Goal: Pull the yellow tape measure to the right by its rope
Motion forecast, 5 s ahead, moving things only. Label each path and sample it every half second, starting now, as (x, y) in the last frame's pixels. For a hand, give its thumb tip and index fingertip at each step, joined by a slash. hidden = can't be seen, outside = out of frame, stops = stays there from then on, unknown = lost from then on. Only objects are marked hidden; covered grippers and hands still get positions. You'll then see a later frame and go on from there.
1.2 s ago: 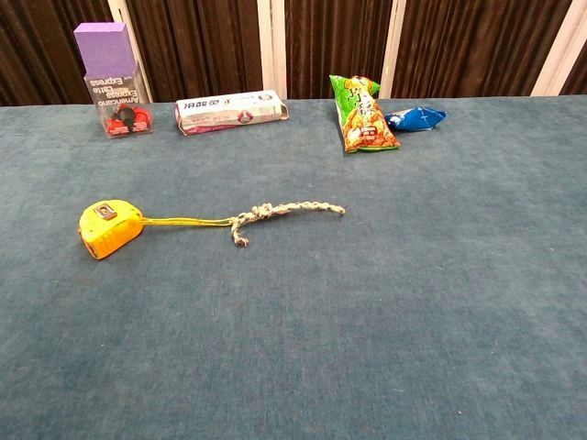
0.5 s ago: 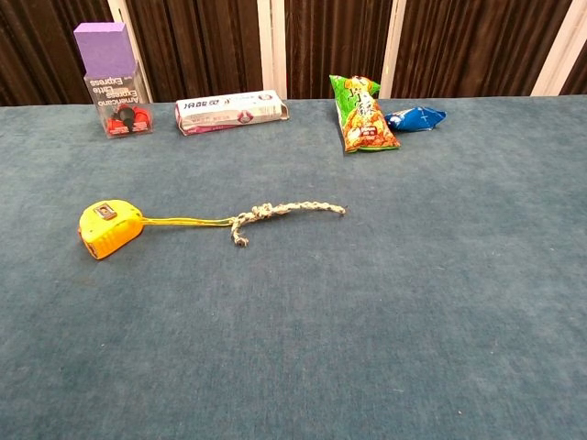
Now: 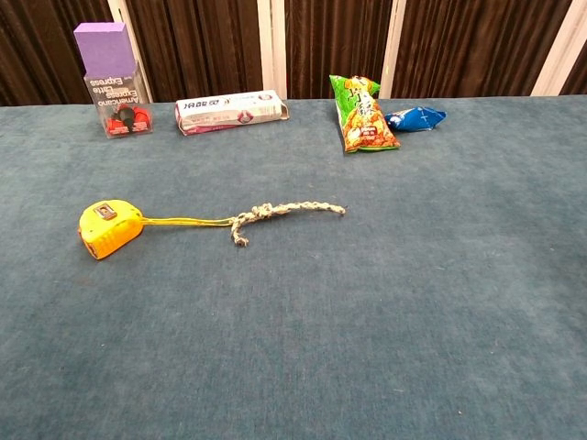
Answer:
yellow tape measure: (110, 227) (110, 227) (110, 227) (110, 227) (110, 227) (110, 227) (110, 227) (110, 227) (114, 227) (168, 225) (272, 218)
beige knotted rope: (278, 212) (278, 212) (278, 212) (278, 212) (278, 212) (278, 212) (278, 212) (279, 210) (283, 206) (337, 179) (437, 153)
robot hand: outside (464, 158)/(446, 118) (374, 197)/(367, 174) (352, 207)/(349, 190) (338, 216)/(338, 201) (330, 215)/(331, 204) (328, 214)/(330, 205) (330, 208)/(332, 200) (337, 196)/(339, 189) (393, 159)/(395, 152) (499, 125)/(501, 117)

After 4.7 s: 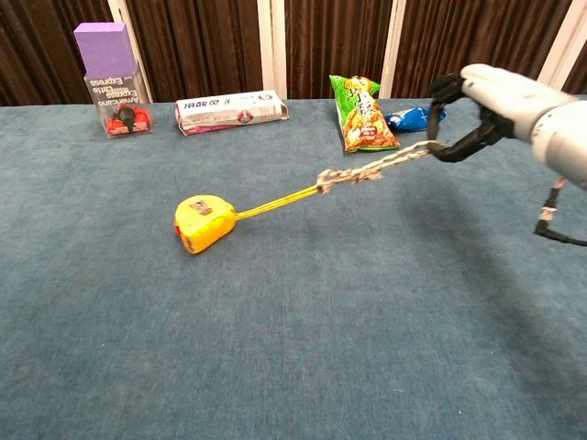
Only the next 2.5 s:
yellow tape measure: (205, 223) (316, 215) (451, 203) (505, 203) (537, 203) (537, 203)
beige knotted rope: (372, 169) (481, 143) (579, 126) hidden hidden hidden
robot hand: (430, 147)/(432, 139) (545, 111)/(547, 103) outside outside outside outside

